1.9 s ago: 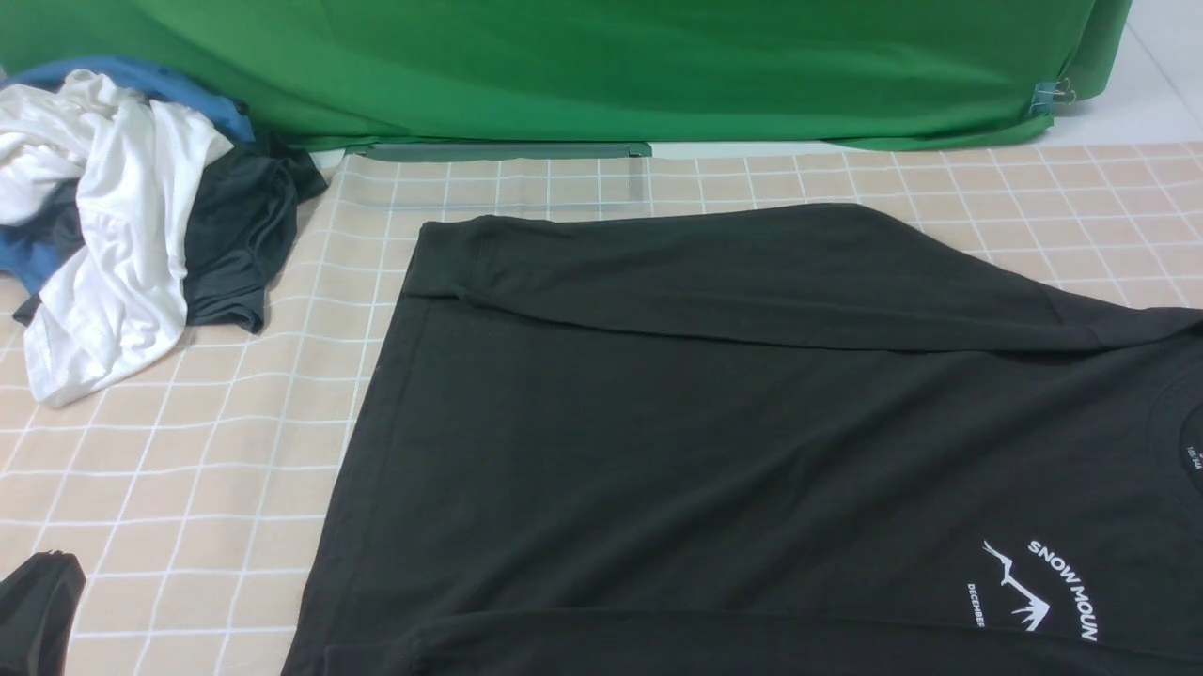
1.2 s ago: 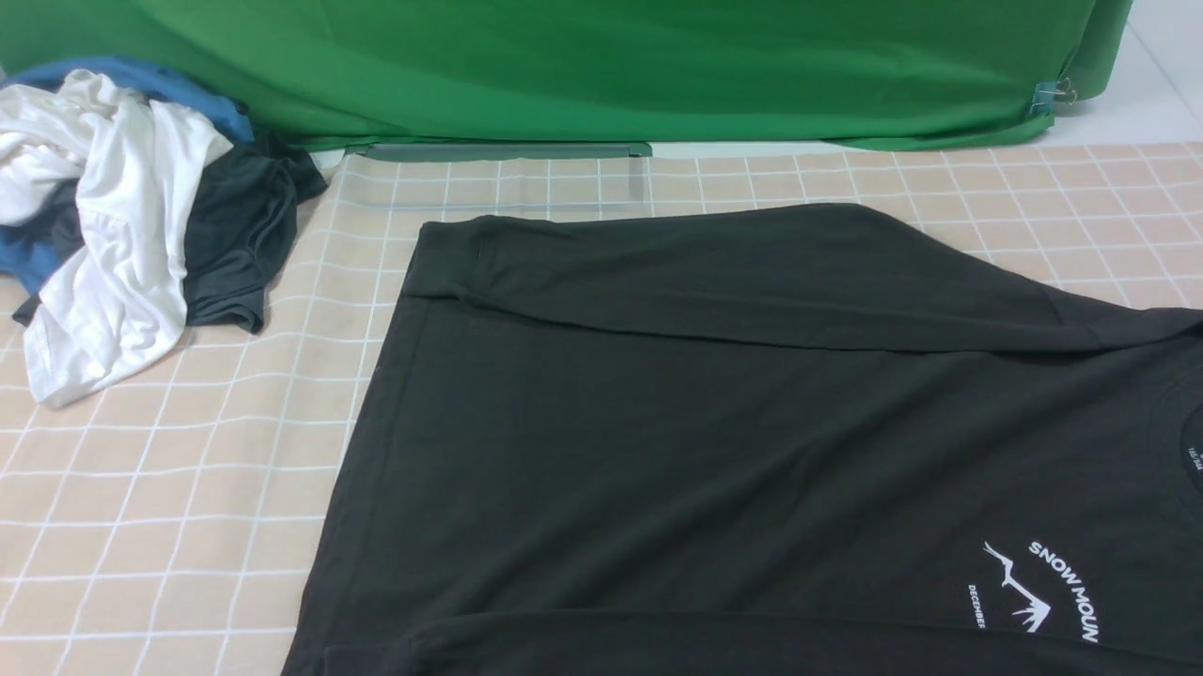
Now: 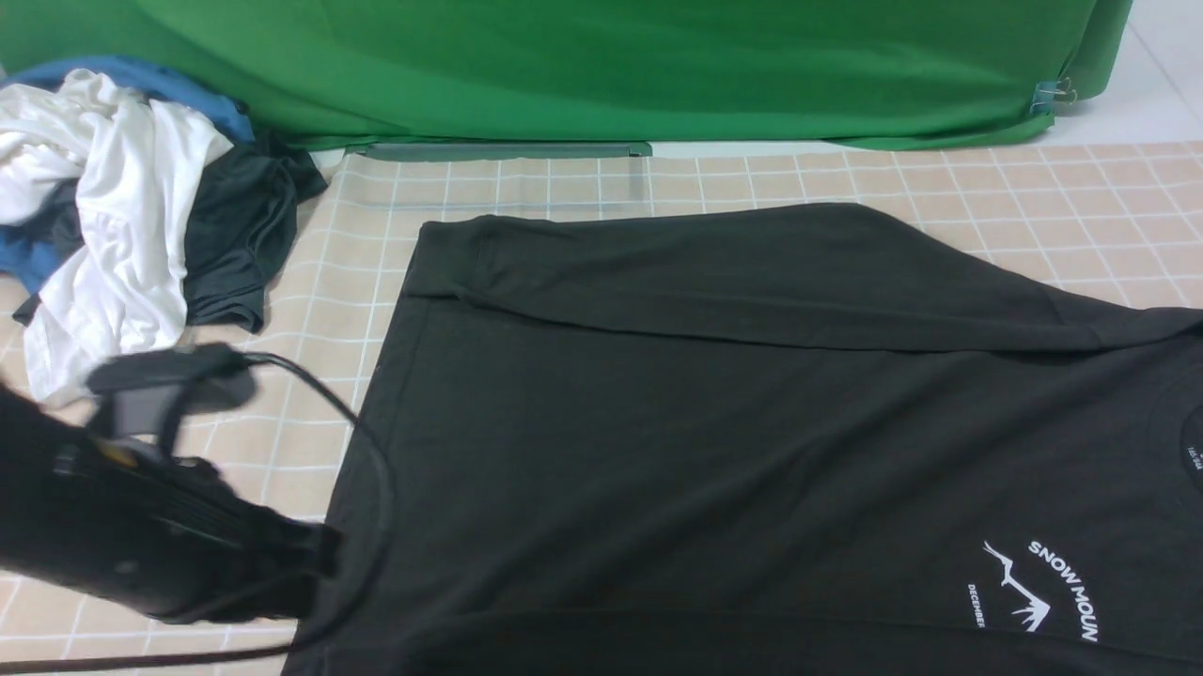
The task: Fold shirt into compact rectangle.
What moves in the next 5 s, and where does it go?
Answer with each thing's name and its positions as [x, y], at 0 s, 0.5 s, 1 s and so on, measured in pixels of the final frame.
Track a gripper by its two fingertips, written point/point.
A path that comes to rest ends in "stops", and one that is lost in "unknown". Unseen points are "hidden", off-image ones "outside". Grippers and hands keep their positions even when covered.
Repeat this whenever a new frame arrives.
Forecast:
robot's left gripper: [325, 608]/[327, 608] [346, 665]/[371, 671] outside outside [440, 373]/[445, 374] [457, 349]/[463, 351] [441, 294]/[504, 305] [448, 293]/[512, 291] [474, 289]/[482, 289] [461, 274]/[473, 275] [453, 286]/[483, 291]

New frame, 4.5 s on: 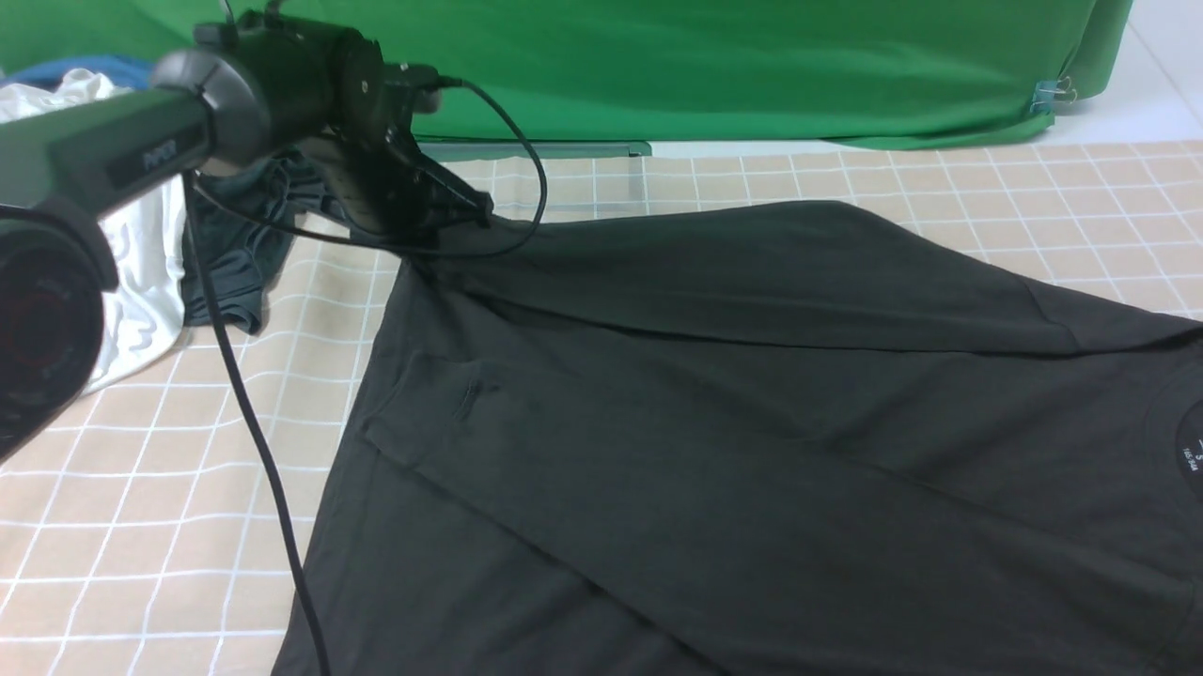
robot's left gripper: [461, 274]/[473, 275] [453, 286]/[483, 291] [464, 284]/[471, 286] [458, 278]/[470, 282] [451, 276]/[478, 284] [459, 286]/[464, 287] [448, 272]/[452, 273] [405, 288]/[410, 289] [345, 425]/[350, 426] [339, 488]/[375, 492] outside
robot's right gripper: outside outside outside outside outside outside outside outside outside outside [1174, 469]/[1199, 469]

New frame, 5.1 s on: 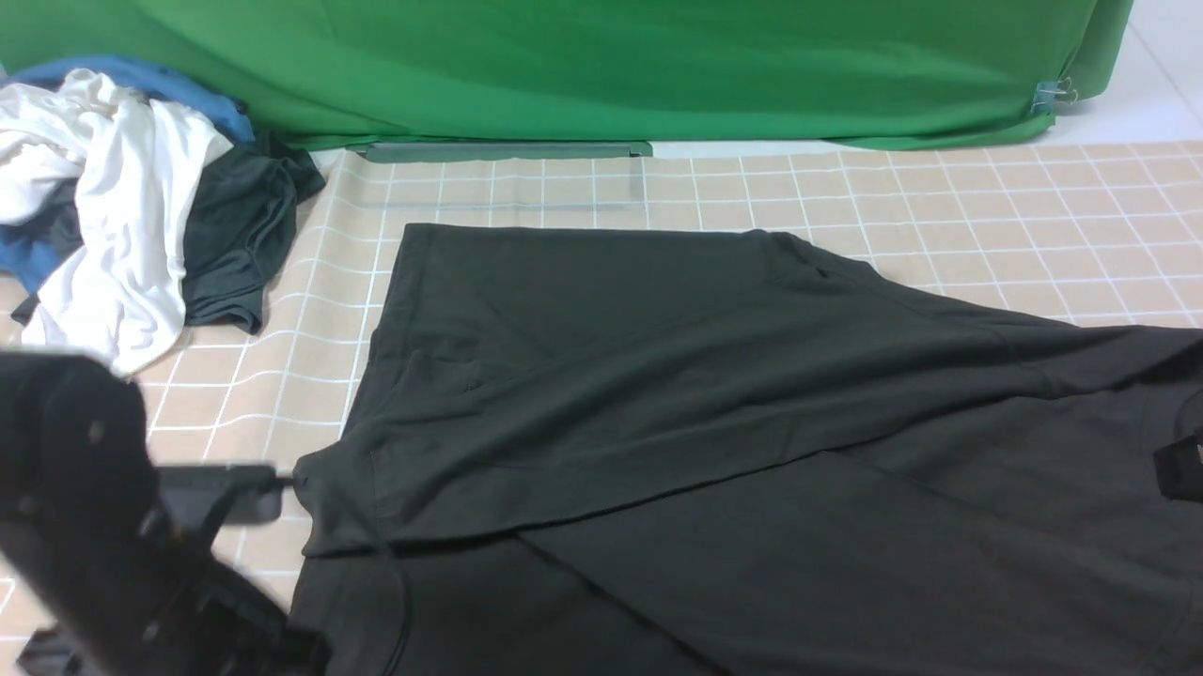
robot's right gripper: [1166, 473]/[1191, 472] [1162, 457]/[1187, 456] [1164, 483]/[1188, 482] [1142, 540]/[1165, 535] [1061, 510]/[1082, 502] [1054, 488]/[1076, 482] [1054, 486]/[1075, 480] [1091, 493]/[1114, 484] [1084, 568]/[1106, 557] [1070, 541]/[1096, 528] [1066, 533]/[1094, 518]

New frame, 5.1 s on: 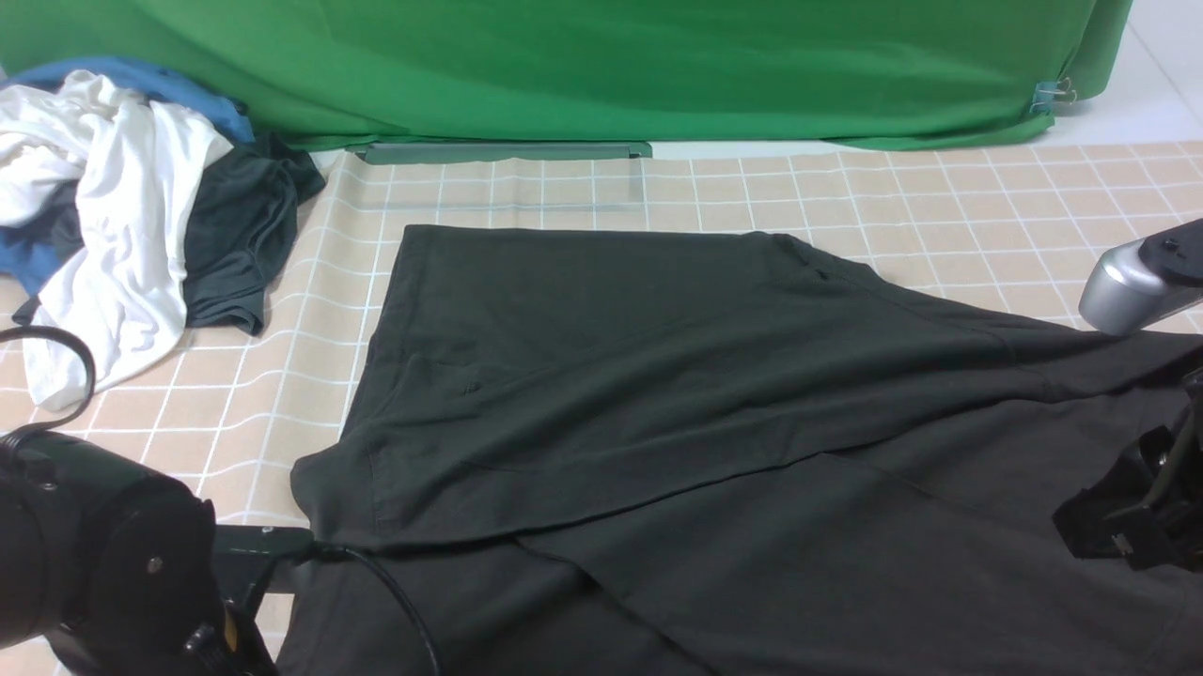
black long-sleeved shirt: [778, 481] [778, 481] [761, 487] [758, 488] [758, 488] [750, 443] [738, 402] [718, 354] stops
robot's left gripper: outside outside outside outside outside [291, 549]/[299, 550] [383, 300]/[389, 299] [400, 229]/[404, 228] [399, 229]/[421, 224] [504, 237]/[514, 236] [644, 319]/[646, 319]
robot's right gripper: [1065, 532]/[1094, 516] [1061, 525]/[1092, 509] [1057, 627]/[1084, 597] outside outside [937, 672]/[941, 655] [935, 361]/[941, 350] [842, 257]/[848, 249] [796, 257]/[806, 244] [818, 161]/[840, 141] [928, 122]/[932, 119]

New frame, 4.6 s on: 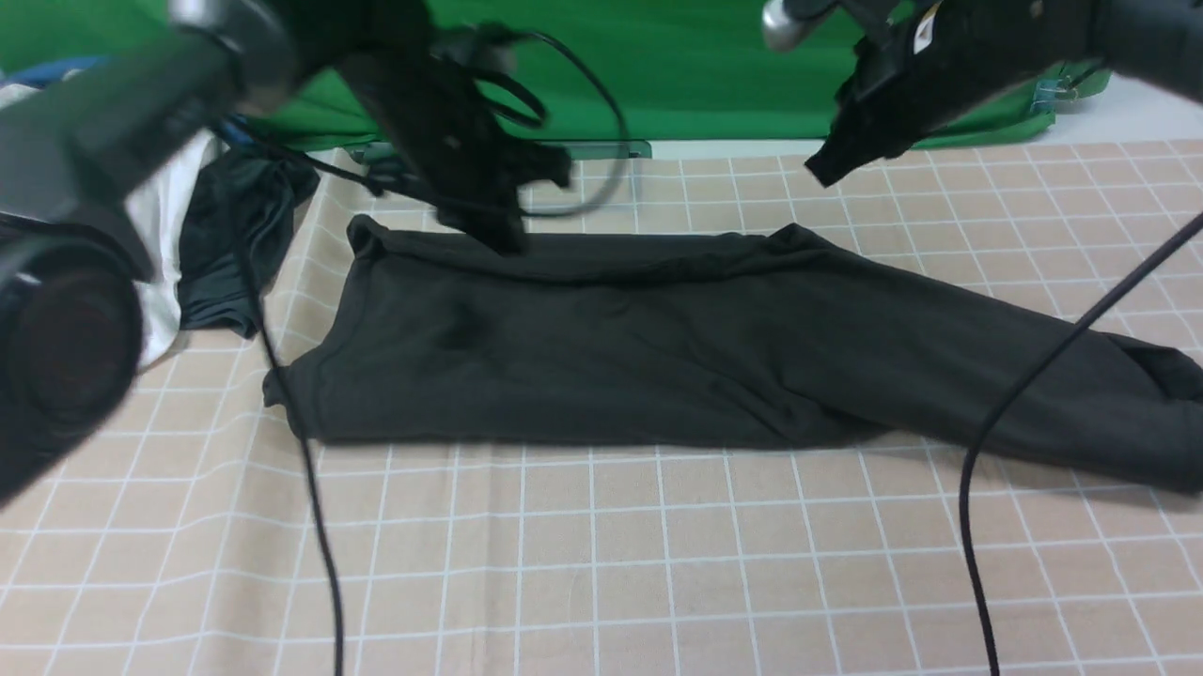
black long-sleeved shirt: [714, 349] [713, 347] [712, 345] [710, 344] [710, 344] [714, 343] [733, 342] [727, 346] [730, 347] [733, 349] [761, 353]
robot's left gripper: [552, 262]/[556, 262] [642, 291]/[644, 292] [591, 216]/[593, 216] [598, 335]/[600, 336] [564, 432]/[566, 432] [562, 431]/[565, 432] [564, 431]/[566, 432] [558, 379]/[560, 380] [551, 395]/[554, 396] [552, 397]/[554, 397] [541, 392]/[543, 392]
robot's right gripper: [840, 143]/[849, 134] [944, 126]/[949, 122] [1104, 179]/[1110, 176] [1190, 351]/outside [1125, 373]/[1174, 375] [1142, 378]/[1149, 378] [1194, 300]/[1201, 299] outside [1180, 432]/outside outside outside

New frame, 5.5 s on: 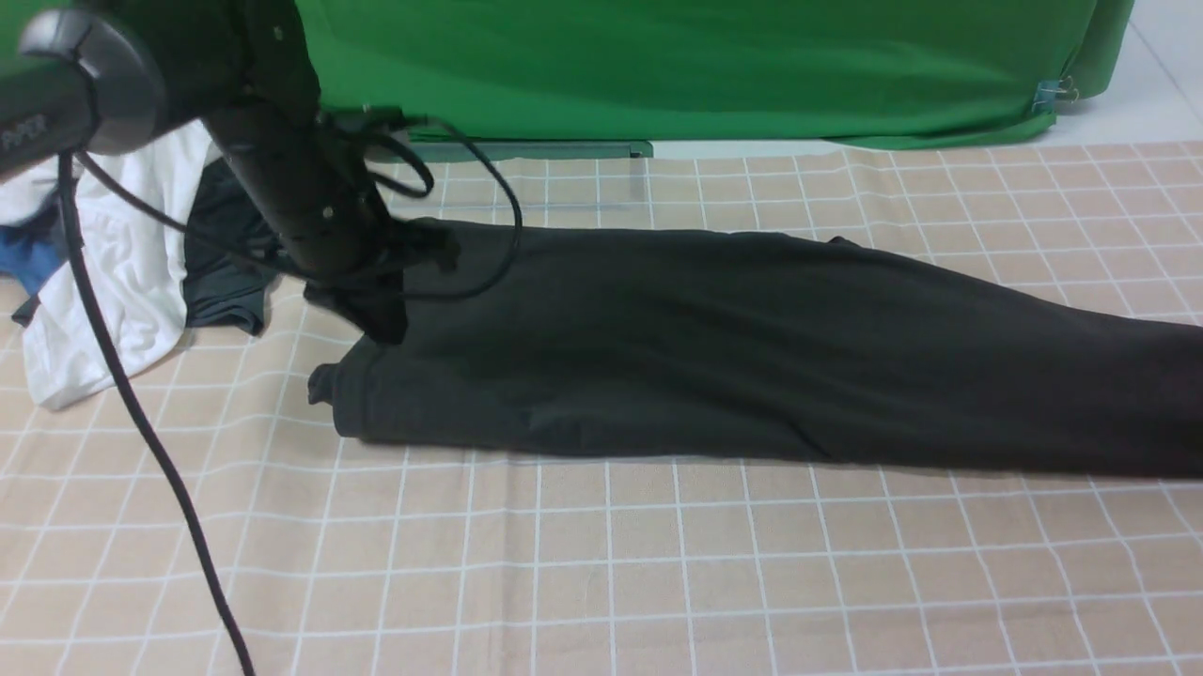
black long-sleeved shirt: [761, 353] [759, 357] [768, 358] [793, 356] [818, 353] [759, 341] [683, 344] [659, 352] stops
robot's left gripper: [438, 355]/[440, 355] [409, 413]/[412, 413] [369, 361]/[372, 361] [363, 381]/[366, 381] [362, 373]/[365, 373] [377, 368]/[380, 368] [403, 365]/[405, 365] [405, 364]/[408, 364] [408, 355]/[411, 355] [425, 357]/[428, 357] [445, 360]/[448, 360]
robot's right gripper: outside outside [1199, 374]/outside [1183, 402]/outside outside [997, 111]/[1010, 111] [610, 201]/[622, 203] [478, 252]/[523, 265] [677, 277]/[682, 276] [635, 414]/[640, 413] [675, 284]/[680, 282]

